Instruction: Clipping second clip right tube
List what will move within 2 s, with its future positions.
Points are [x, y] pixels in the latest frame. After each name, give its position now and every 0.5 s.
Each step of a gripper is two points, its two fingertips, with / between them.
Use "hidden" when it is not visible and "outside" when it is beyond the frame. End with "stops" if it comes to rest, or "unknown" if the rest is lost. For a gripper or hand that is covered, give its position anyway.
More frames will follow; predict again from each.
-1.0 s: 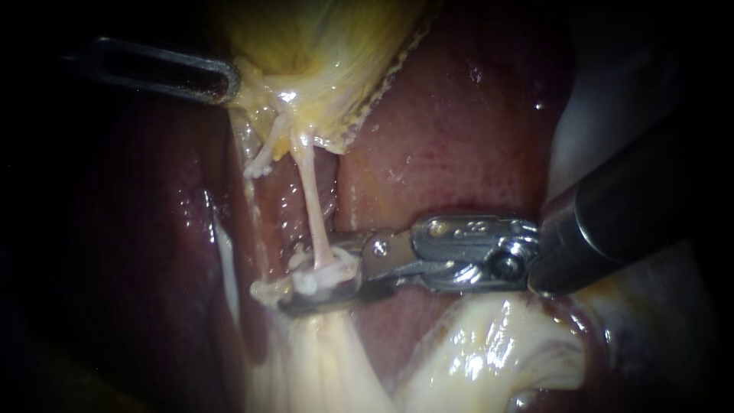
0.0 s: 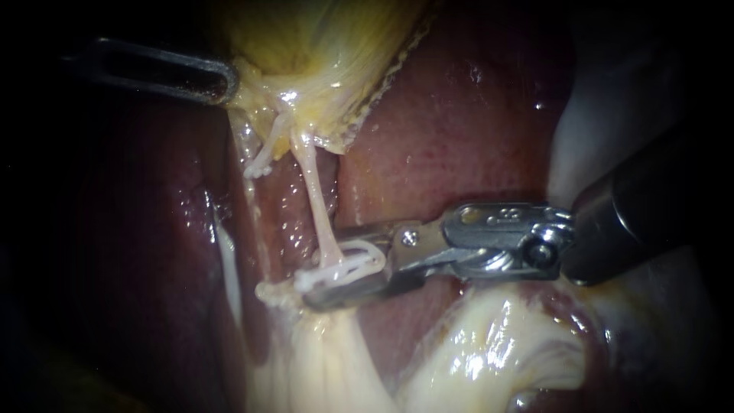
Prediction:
white surgical clip: [342, 266] [333, 253] [321, 247] [313, 267] [310, 264]
right gripper: [304, 301]/[315, 254] [291, 287]/[300, 241] [274, 273]/[280, 238] [268, 287]/[268, 268] [265, 282]/[264, 265]

